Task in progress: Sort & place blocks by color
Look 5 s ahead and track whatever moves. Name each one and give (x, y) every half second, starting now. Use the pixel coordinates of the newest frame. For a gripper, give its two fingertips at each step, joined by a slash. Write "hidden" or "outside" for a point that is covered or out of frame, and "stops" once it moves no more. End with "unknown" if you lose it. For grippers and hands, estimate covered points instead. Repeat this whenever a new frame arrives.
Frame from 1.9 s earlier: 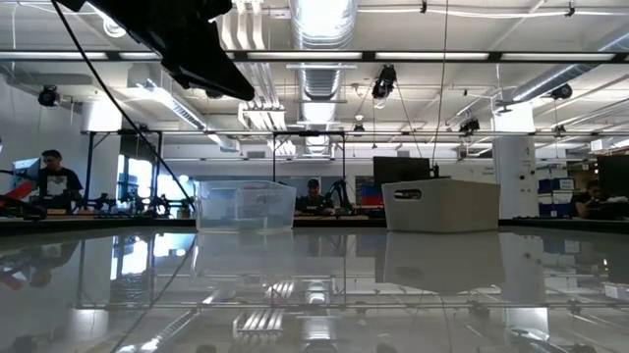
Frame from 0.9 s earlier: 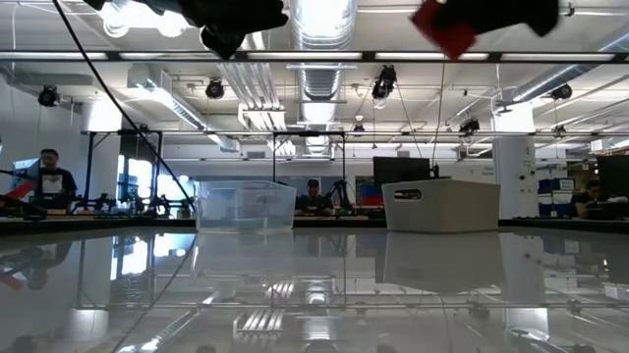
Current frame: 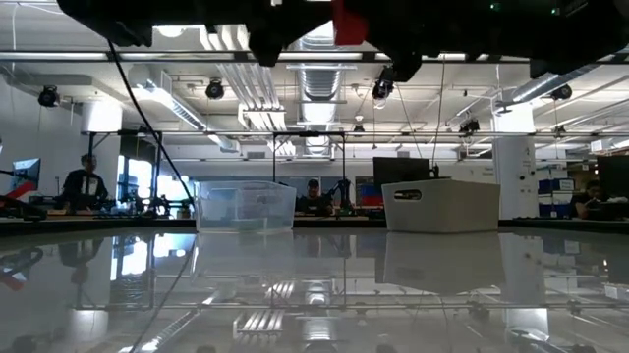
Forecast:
red block: (350, 18) (349, 18) (349, 24) (192, 52) (34, 79) hidden hidden hidden hidden hidden hidden
robot's left gripper: (336, 1)/outside (344, 1)/outside (344, 6)/outside (319, 76)/(323, 63) (82, 102)/(87, 95) outside outside outside (143, 10)/(130, 7) (232, 53)/(231, 53) (250, 48)/(249, 49)
robot's right gripper: (345, 1)/(342, 15) (342, 9)/(339, 22) (345, 27)/(340, 46) (381, 54)/(376, 72) (380, 61)/(378, 74) (378, 70)/(375, 83) (377, 67)/(375, 82) (379, 67)/(377, 85) (409, 83)/(410, 104) (498, 121)/(505, 143) outside

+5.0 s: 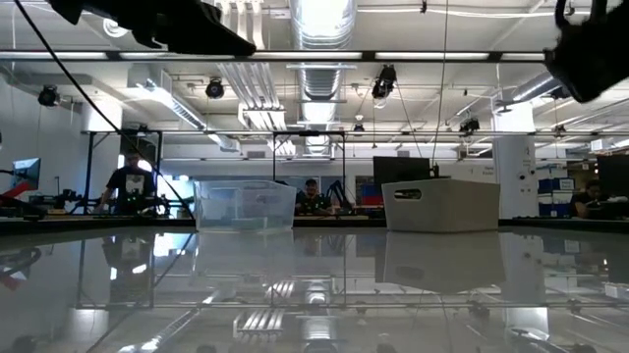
gray block: hidden hidden hidden hidden hidden (351, 63) (294, 39) (287, 80) (272, 128) (264, 163) (268, 172)
robot's left gripper: (250, 48)/(249, 49) (247, 47)/(247, 47) (248, 48)/(247, 48) (248, 49)/(248, 49) (248, 52)/(248, 52) (246, 57)/(246, 56) (246, 57)/(246, 57) (243, 68)/(242, 68) (237, 71)/(237, 71) (217, 67)/(216, 67) (215, 63)/(214, 63)
robot's right gripper: outside outside outside outside outside (337, 60)/(342, 65) (288, 16)/(292, 23) (295, 88)/(299, 93) (265, 118)/(271, 119) (259, 163)/(265, 163) (261, 165)/(268, 166)

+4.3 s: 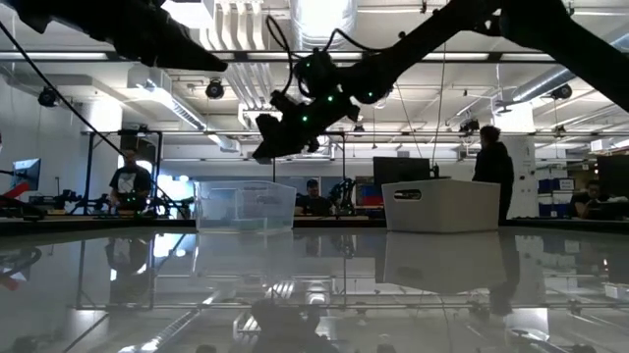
gray block: (262, 160) (266, 168) (269, 181) (270, 200) (272, 219) stops
robot's left gripper: (223, 65)/(222, 65) (215, 63)/(214, 63) (215, 62)/(214, 62) (215, 63)/(215, 63) (209, 69)/(209, 69) (194, 46)/(194, 45) (207, 51)/(206, 50) (216, 53)/(216, 53) (221, 44)/(220, 44) stops
robot's right gripper: (258, 153)/(264, 153) (262, 159)/(268, 160) (261, 167)/(268, 168) (259, 166)/(269, 167) (267, 119)/(272, 122) (343, 63)/(344, 71) (369, 51)/(370, 55) (505, 99)/(505, 99) outside outside outside

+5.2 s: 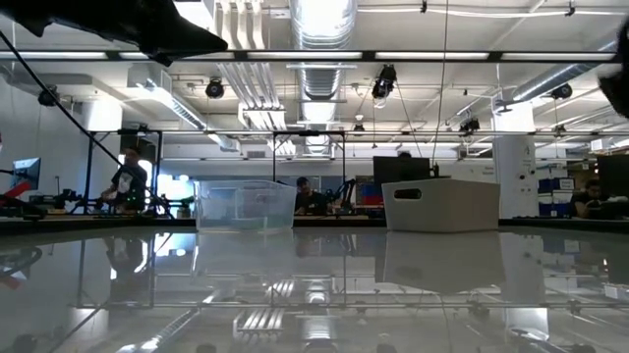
red block: hidden hidden (326, 27) (317, 25) (316, 30) (317, 42) (262, 58) (34, 22) hidden hidden hidden
robot's left gripper: (222, 44)/(222, 44) (252, 19)/(252, 18) (273, 38)/(271, 28) (299, 44)/(294, 13) (325, 46)/(322, 17) (323, 55)/(323, 41) (308, 95)/(309, 85) outside outside outside (166, 40)/(159, 34)
robot's right gripper: outside (417, 44)/(419, 57) (324, 10)/(323, 22) (313, 7)/(313, 18) (312, 19)/(312, 30) (312, 22)/(314, 43) outside/(350, 16) outside outside outside/(380, 6) (385, 61)/(376, 63)

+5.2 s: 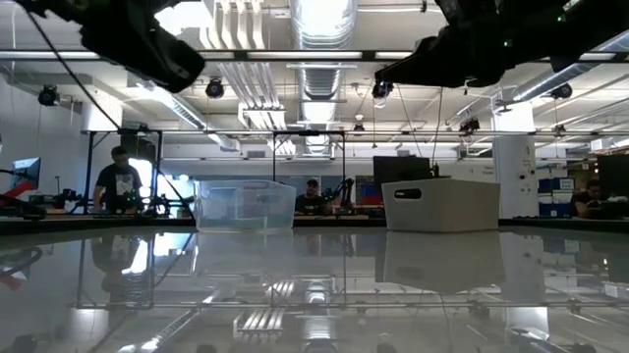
robot's left gripper: (170, 73)/(169, 73) (143, 81)/(143, 81) (139, 89)/(139, 89) (138, 87)/(138, 87) (140, 82)/(140, 82) (140, 85)/(140, 85) (141, 89)/(141, 89) (142, 95)/(142, 95) (142, 103)/(142, 103) (142, 110)/(142, 110) (143, 116)/(143, 116)
robot's right gripper: (381, 76)/(375, 77) (380, 65)/(371, 68) (397, 43)/(386, 49) (432, 40)/(419, 46) (481, 10)/(464, 21) outside (515, 20)/(496, 25) (516, 23)/(494, 33) (516, 61)/(492, 69) stops

